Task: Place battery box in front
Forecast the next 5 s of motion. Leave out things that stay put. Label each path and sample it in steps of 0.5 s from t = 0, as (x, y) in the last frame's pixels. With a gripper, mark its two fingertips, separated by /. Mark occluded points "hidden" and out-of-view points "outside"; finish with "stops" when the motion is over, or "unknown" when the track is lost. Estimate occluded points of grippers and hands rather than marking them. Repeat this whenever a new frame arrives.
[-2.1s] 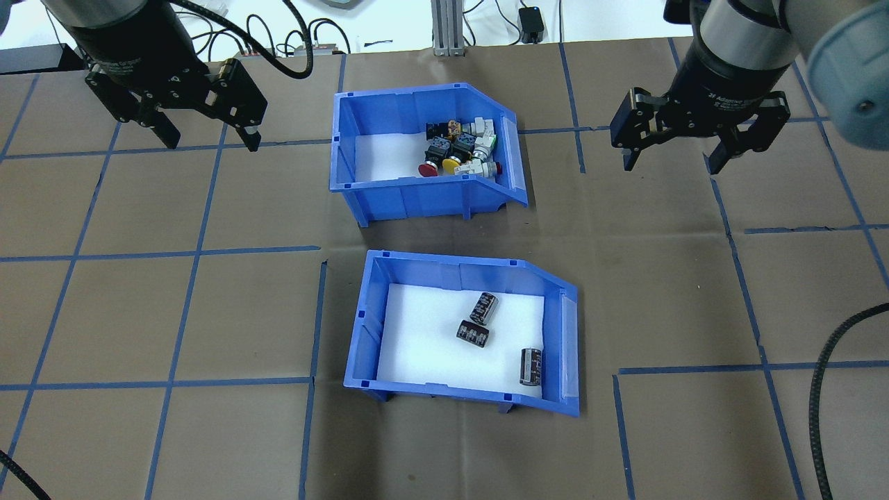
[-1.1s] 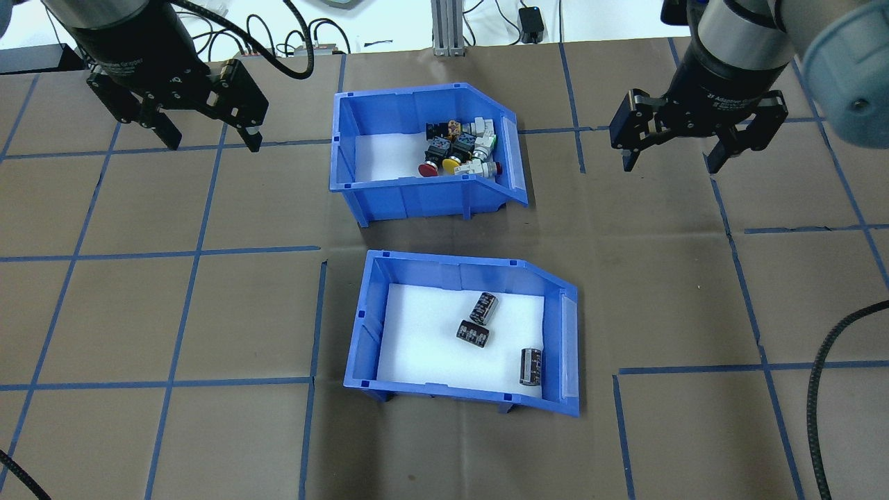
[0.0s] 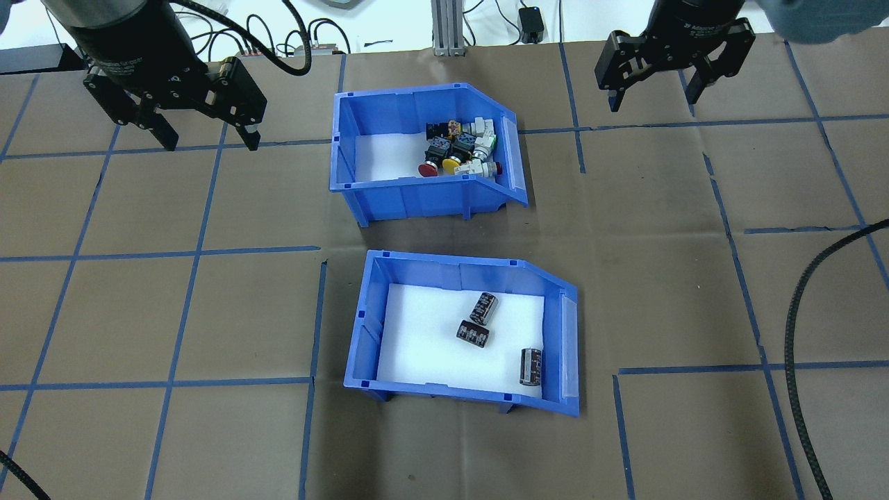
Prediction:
blue bin with push buttons: (426, 153) (426, 153) (426, 153) (426, 153) (426, 153) (426, 153) (426, 152) (425, 149) (439, 134) (493, 102) (579, 76)
robot's left gripper: (178, 144)/(254, 143) (187, 170)/(265, 154) (210, 235)/(286, 200) (239, 339)/(298, 276) (316, 428)/(346, 352) (384, 461)/(400, 388) (413, 456)/(424, 385) (424, 445)/(433, 377) (429, 438)/(437, 372) (437, 428)/(440, 402) (446, 408)/(446, 408)
robot's right gripper: (615, 106)/(686, 99) (554, 89)/(610, 62) (463, 106)/(501, 68) (399, 155)/(419, 109) (401, 196)/(402, 149) (404, 206)/(404, 160) (404, 203)/(404, 179) (403, 183)/(403, 182) (409, 170)/(409, 170) (461, 134)/(461, 134) (556, 100)/(556, 100)

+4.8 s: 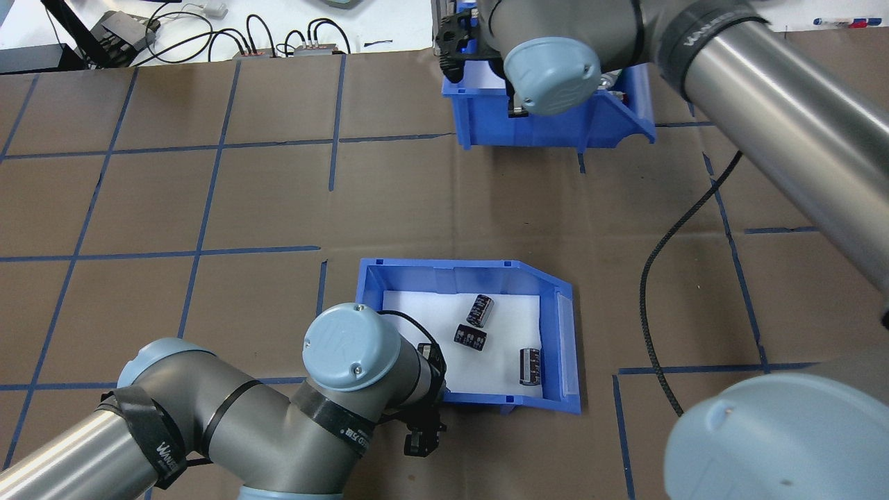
blue bin with black batteries: (464, 335) (460, 329) (413, 278) (377, 215) (393, 158) (439, 136) (472, 143) (480, 154) stops
blue bin with push buttons: (546, 78) (630, 82) (694, 120) (738, 147) (747, 152) (747, 151) (747, 152) (748, 153) (745, 166) (727, 204) (686, 242)
robot's left gripper: (444, 413)/(444, 413) (446, 394)/(446, 394) (411, 350)/(411, 350) (352, 274)/(352, 274) (374, 196)/(374, 196) (428, 176)/(428, 176) (459, 185)/(458, 177) (464, 208)/(463, 162) (447, 188)/(445, 140) (362, 185)/(374, 132) (229, 213)/(280, 165)
robot's right gripper: (519, 107)/(519, 107) (612, 112)/(612, 112) (698, 151)/(698, 151) (752, 190)/(752, 190) (758, 194)/(758, 194) (758, 195)/(758, 194) (759, 195)/(759, 195) (759, 195)/(759, 195) (757, 205)/(756, 204) (736, 252)/(735, 252) (693, 290)/(693, 289)

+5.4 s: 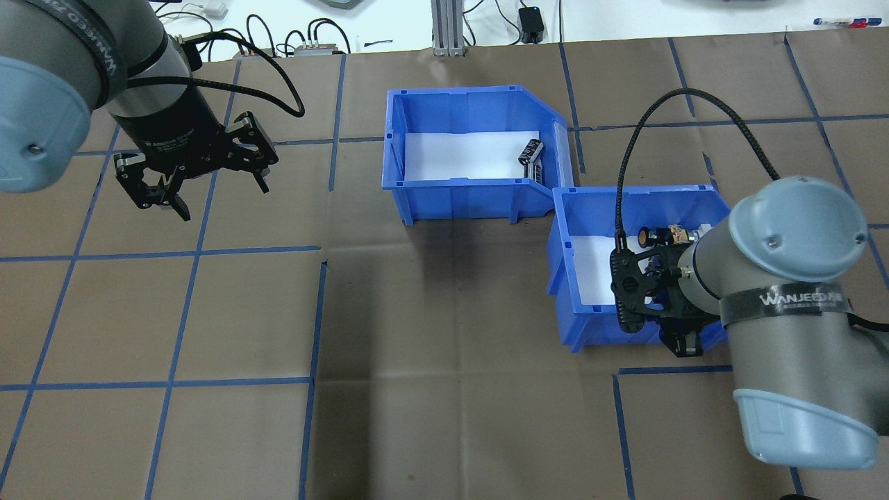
blue bin with push buttons: (654, 267) (617, 285) (580, 295) (537, 292) (528, 296) (521, 299) (514, 306) stops
robot's left gripper: (190, 213)/(262, 187) (184, 190)/(259, 189) (184, 192)/(259, 193) (187, 182)/(261, 182) (188, 166)/(262, 166) (188, 168)/(262, 167) (189, 170)/(263, 169) (187, 170)/(261, 169) stops
robot's right gripper: (655, 314)/(655, 313) (610, 337)/(610, 337) (560, 350)/(560, 349) (516, 349)/(516, 348) (504, 348)/(504, 347) (497, 355)/(497, 354) (493, 392)/(488, 329) (489, 392)/(485, 328) (517, 357)/(521, 291) (577, 269)/(614, 217) (629, 184)/(696, 159)

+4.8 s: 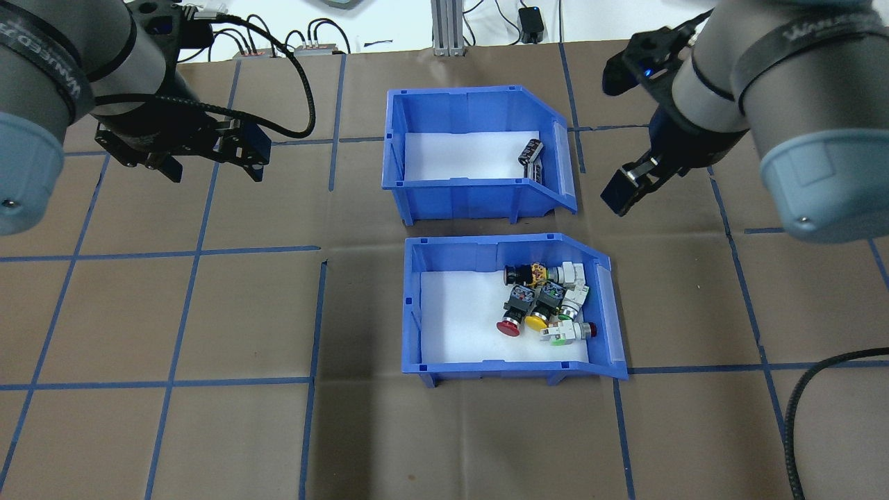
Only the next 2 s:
robot's right gripper: (615, 212)/(671, 175) (635, 168)/(711, 164) (631, 171)/(707, 178) (630, 164)/(706, 171) (629, 164)/(705, 171)

